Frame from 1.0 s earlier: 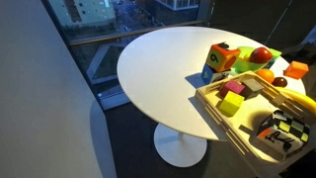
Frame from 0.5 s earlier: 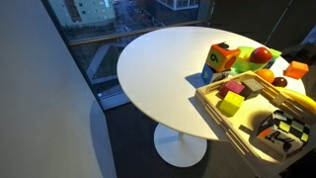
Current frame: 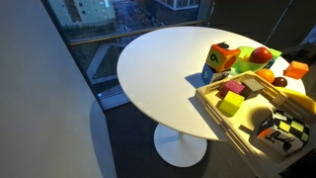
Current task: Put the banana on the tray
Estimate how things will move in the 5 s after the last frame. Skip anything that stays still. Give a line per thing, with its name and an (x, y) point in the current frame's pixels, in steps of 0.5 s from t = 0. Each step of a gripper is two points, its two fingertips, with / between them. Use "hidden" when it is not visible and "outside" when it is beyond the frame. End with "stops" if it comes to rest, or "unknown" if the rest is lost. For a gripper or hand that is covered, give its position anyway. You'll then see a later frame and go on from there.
gripper: outside outside outside outside outside outside outside (313, 80)/(302, 90) (304, 87)/(294, 96) (295, 93)/(289, 100) (293, 94)/(289, 98)

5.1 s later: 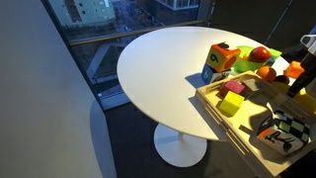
yellow banana: (297, 94) (299, 87) (300, 82) (295, 87) (288, 96) (281, 102) (276, 107) (275, 109) stops
wooden tray: (261, 118) (261, 118) (261, 118) (261, 118) (261, 118) (262, 118) (266, 118) stops
yellow block: (231, 103) (231, 103) (231, 103) (231, 103) (231, 103) (231, 103) (236, 104) stops
checkered fabric cube: (283, 133) (283, 133) (283, 133) (283, 133) (283, 133) (284, 132) (292, 130) (294, 128) stops
gripper: (294, 93)/(289, 98) (300, 89)/(296, 94) (305, 84)/(300, 89) (297, 89)/(293, 94) (289, 96)/(285, 102) (283, 103)/(279, 108) (288, 98)/(278, 108) (298, 90)/(286, 99) outside/(303, 92) outside outside

